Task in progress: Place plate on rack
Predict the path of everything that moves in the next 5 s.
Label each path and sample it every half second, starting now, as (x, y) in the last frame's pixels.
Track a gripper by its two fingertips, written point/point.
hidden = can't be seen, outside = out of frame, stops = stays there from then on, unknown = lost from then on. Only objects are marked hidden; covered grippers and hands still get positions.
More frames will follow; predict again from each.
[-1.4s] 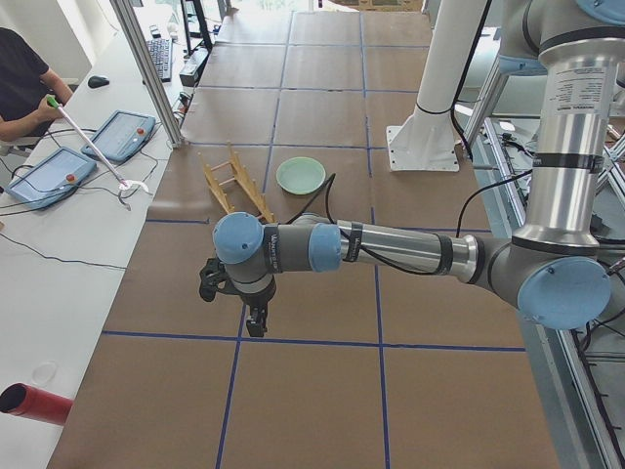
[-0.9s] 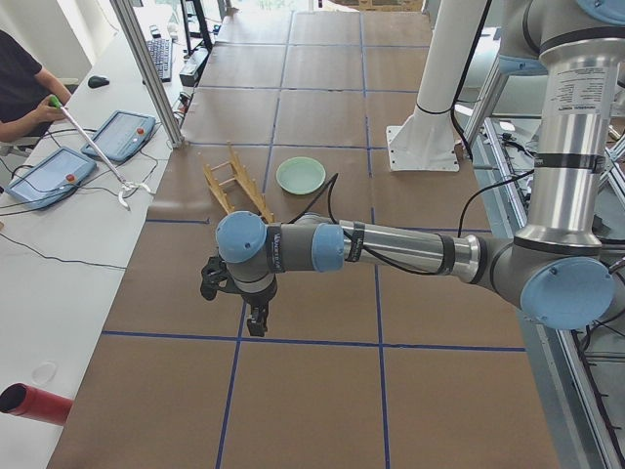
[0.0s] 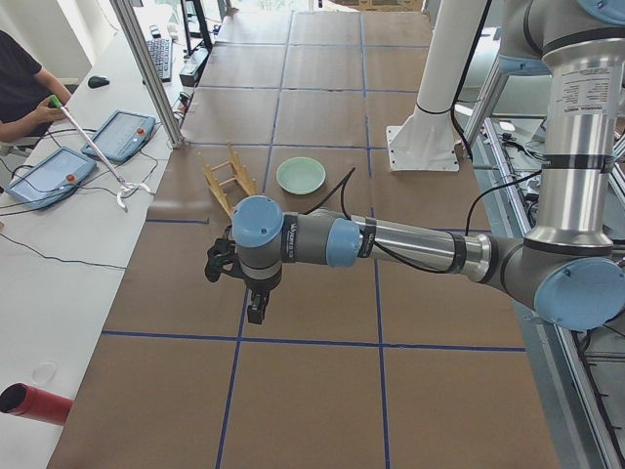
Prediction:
light green plate: (301, 175) (301, 175) (301, 175) (301, 175) (301, 175) (301, 175) (300, 175) (296, 170) (273, 133) (247, 113) (219, 116)
robot's left gripper: (260, 316)/(270, 281) (262, 264)/(269, 232) (273, 201)/(272, 175) (290, 166)/(286, 146) (293, 166)/(289, 151) (294, 166)/(291, 154) (294, 163)/(293, 161) (293, 157)/(293, 156) (275, 112)/(275, 111) (243, 81)/(243, 81) (218, 83)/(218, 82)

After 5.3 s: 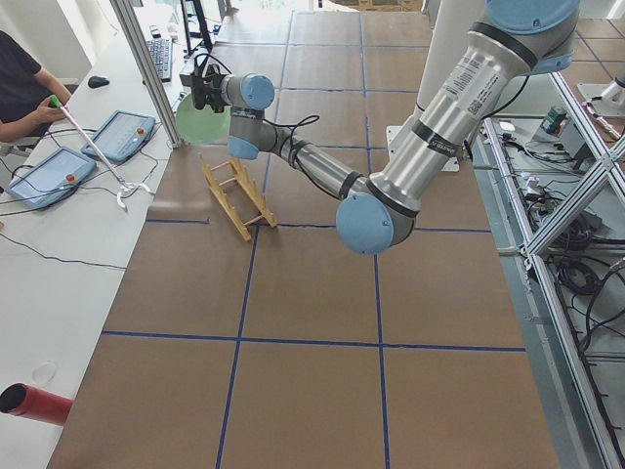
light green plate: (202, 118) (200, 128) (206, 137) (213, 144) (215, 149) (217, 153) stops
robot's left gripper: (205, 89)/(205, 89) (200, 101)/(200, 100) (210, 108)/(210, 108) (215, 118)/(215, 117) (216, 127)/(216, 126) (217, 133)/(217, 125) (220, 138)/(218, 110) (212, 172)/(216, 144) (201, 255)/(214, 227) (244, 340)/(256, 302) (281, 357)/(288, 318)

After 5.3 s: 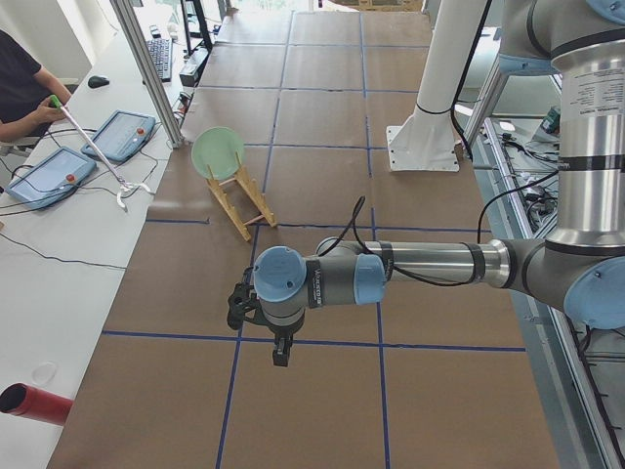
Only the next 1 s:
robot's left gripper: (284, 355)/(291, 317) (274, 342)/(281, 304) (267, 336)/(274, 299)

